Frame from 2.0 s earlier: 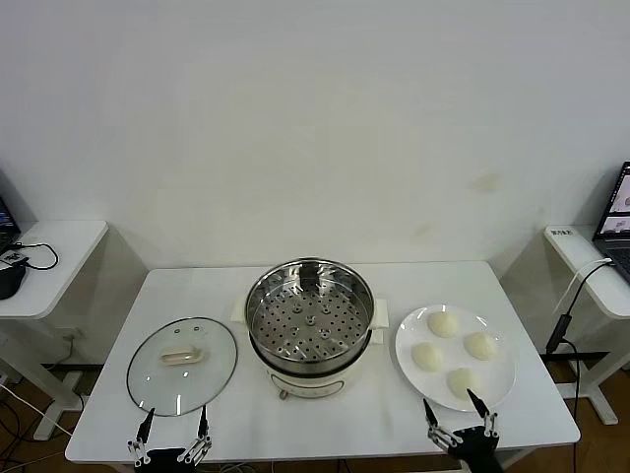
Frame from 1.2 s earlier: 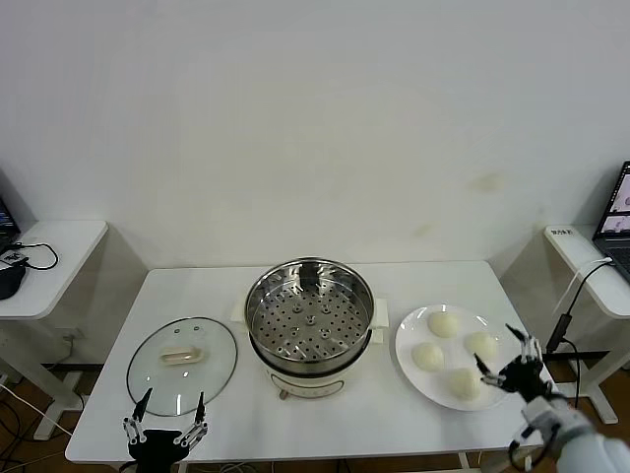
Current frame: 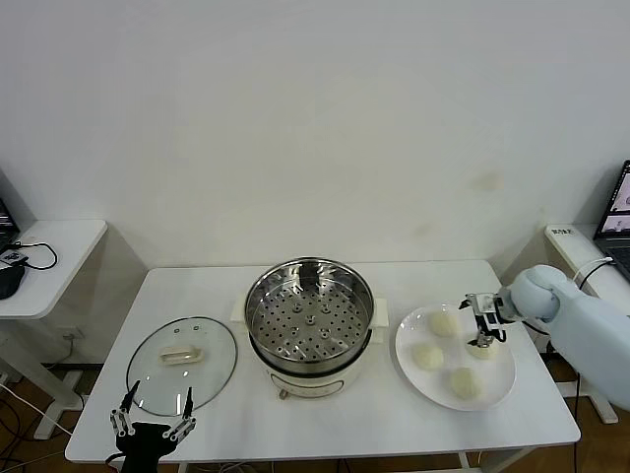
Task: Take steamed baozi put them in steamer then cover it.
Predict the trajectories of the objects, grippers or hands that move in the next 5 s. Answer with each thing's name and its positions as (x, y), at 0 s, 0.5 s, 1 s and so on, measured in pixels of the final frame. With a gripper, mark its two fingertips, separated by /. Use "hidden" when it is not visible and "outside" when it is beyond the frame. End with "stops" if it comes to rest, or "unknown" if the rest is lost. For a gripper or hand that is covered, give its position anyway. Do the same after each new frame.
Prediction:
white baozi: (443, 323) (443, 323) (443, 323) (442, 322) (445, 297) (405, 252) (340, 245) (308, 279) (305, 290) stops
robot's left gripper: (138, 383)/(188, 389) (134, 386)/(184, 391) (134, 388)/(185, 394) (135, 388)/(185, 394) (138, 385)/(189, 392) (142, 381)/(191, 388) (131, 378)/(181, 385) (124, 381)/(175, 387) (121, 381)/(173, 386) (121, 378)/(173, 384) (121, 369)/(173, 377)
robot's right gripper: (461, 311)/(468, 344) (450, 305)/(456, 336) (445, 311)/(451, 338) (446, 314)/(451, 335) (449, 286)/(454, 309) (404, 226)/(410, 251) (325, 239)/(338, 262) (298, 272)/(318, 289) (296, 282)/(319, 295) (298, 260)/(327, 282) (369, 246)/(389, 281)

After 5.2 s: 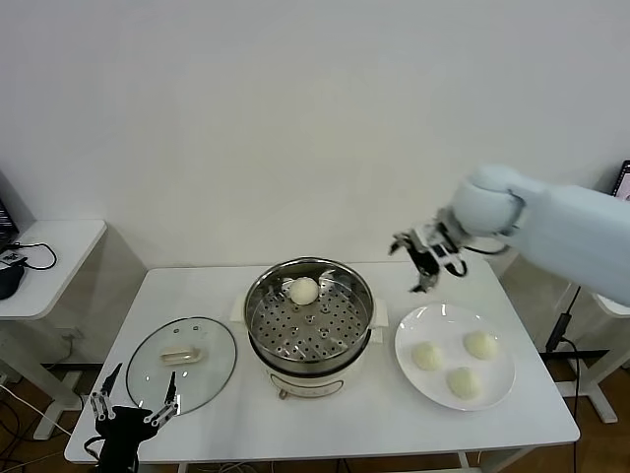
white baozi: (427, 356) (427, 356) (427, 356) (427, 356) (428, 351) (434, 314) (385, 275) (320, 276) (283, 302) (274, 316) (273, 318)
robot's left gripper: (119, 367)/(171, 374) (115, 367)/(167, 375) (112, 368)/(163, 375) (108, 370)/(160, 377) (108, 371)/(160, 377) (112, 367)/(164, 373) (116, 358)/(167, 366) (105, 357)/(157, 364) stops
robot's right gripper: (404, 262)/(420, 298) (438, 310)/(450, 348) (435, 334)/(445, 369) (425, 340)/(434, 373) (427, 341)/(434, 366) (435, 299)/(440, 325) (385, 247)/(390, 276) (307, 262)/(310, 290) (278, 292)/(281, 320) (275, 301)/(277, 330) (285, 283)/(291, 319)

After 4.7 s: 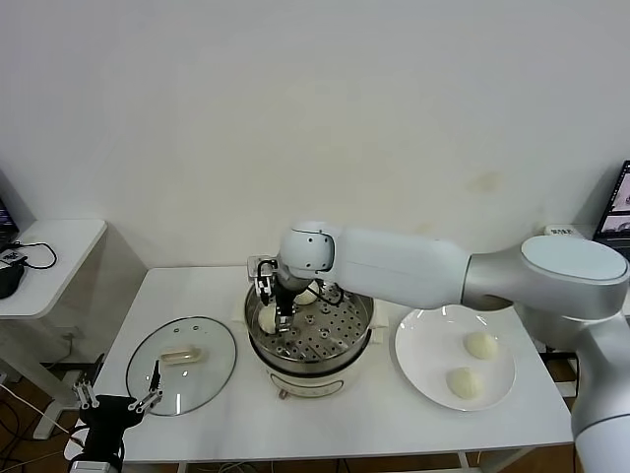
white baozi: (465, 382) (465, 382) (465, 382) (465, 382) (465, 382) (465, 382) (465, 382) (468, 356) (433, 287) (364, 268) (317, 304)
robot's left gripper: (101, 356)/(155, 362) (104, 351)/(158, 358) (113, 352)/(165, 360) (115, 358)/(167, 366) (108, 362)/(160, 370) (102, 366)/(155, 373) (101, 366)/(154, 373) (101, 364)/(155, 371) (104, 359)/(157, 367) (93, 362)/(148, 368) (86, 364)/(141, 369)
robot's right gripper: (274, 296)/(278, 331) (308, 271)/(317, 307) (399, 278)/(415, 316) (462, 328)/(479, 367) (478, 360)/(493, 399) (470, 364)/(483, 401) (465, 369)/(474, 397) (467, 349)/(475, 374) (442, 266)/(448, 293) (350, 247)/(361, 275) (302, 301)/(321, 324)

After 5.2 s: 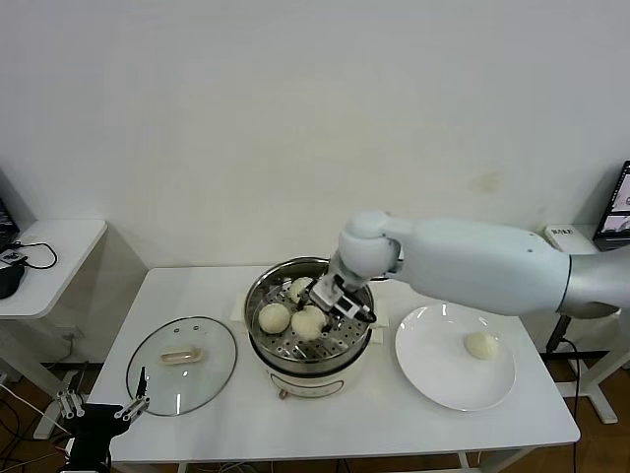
white baozi: (309, 322) (307, 336) (306, 345) stops
white baozi: (481, 345) (481, 345) (481, 345) (481, 345) (481, 345) (481, 345) (481, 345) (481, 345) (484, 339) (466, 317) (414, 280)
robot's left gripper: (85, 364)/(141, 369) (85, 366)/(140, 370) (85, 365)/(140, 369) (87, 357)/(142, 363) (98, 344)/(151, 353) (96, 345)/(149, 353) (87, 351)/(142, 359) (83, 354)/(138, 361) (84, 355)/(138, 362) (90, 351)/(144, 357) (97, 343)/(151, 351)
robot's right gripper: (302, 314)/(323, 334) (297, 336)/(321, 352) (291, 329)/(325, 351) (328, 270)/(355, 301) (435, 266)/(449, 303) (491, 310)/(500, 347) (495, 326)/(502, 361) (480, 331)/(485, 360) (481, 332)/(485, 357) (486, 304)/(491, 329) (432, 250)/(436, 278)

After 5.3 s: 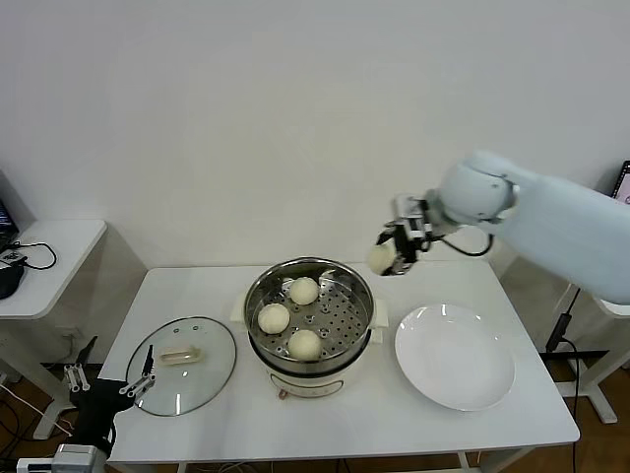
white baozi: (382, 258) (334, 288) (335, 309) (339, 314) stops
robot's left gripper: (94, 339)/(149, 347) (87, 342)/(142, 348) (87, 342)/(142, 348) (87, 342)/(142, 348) (88, 339)/(143, 346) (96, 338)/(150, 345) (108, 342)/(159, 350) (116, 355)/(152, 376) (148, 353)/(163, 377) (163, 344)/(172, 369) (166, 331)/(173, 355)
robot's right gripper: (376, 247)/(380, 276) (331, 280)/(334, 307) (335, 298)/(339, 325) (338, 298)/(342, 327) (340, 274)/(344, 311) (351, 238)/(340, 276) (391, 232)/(357, 258) (505, 314)/(462, 317) (551, 345)/(502, 341) (560, 364)/(510, 358) (551, 372)/(502, 365)

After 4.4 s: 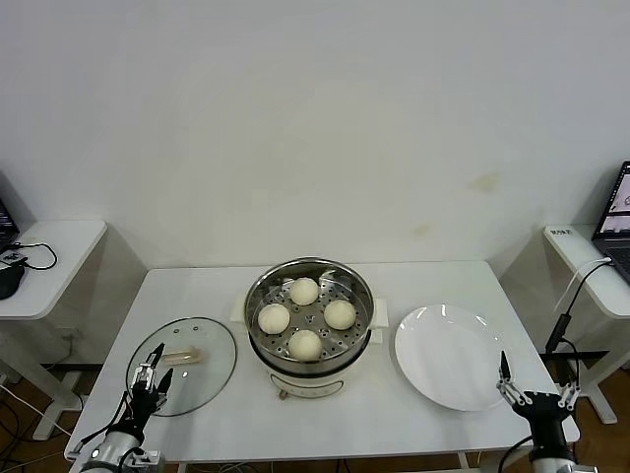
glass lid with cream handle: (182, 366) (182, 366) (180, 365) (178, 363) (171, 358) (145, 334) (152, 313) (209, 300) (262, 296) (287, 301) (307, 306)
robot's left gripper: (162, 346)/(172, 371) (165, 333)/(172, 357) (170, 322)/(178, 347) (171, 321)/(178, 340) (171, 326)/(173, 331) (143, 306)/(144, 309) (132, 269)/(134, 271) (205, 260)/(207, 263) (263, 253)/(264, 256) (294, 260)/(295, 263) (303, 266)/(304, 269)
robot's right gripper: (561, 361)/(511, 355) (552, 371)/(503, 364) (546, 376)/(498, 369) (540, 377)/(492, 371) (535, 375)/(488, 370) (525, 371)/(479, 367) (521, 367)/(475, 366) (507, 367)/(462, 367) (489, 365)/(446, 368) (481, 367)/(439, 370) (478, 366)/(436, 370)

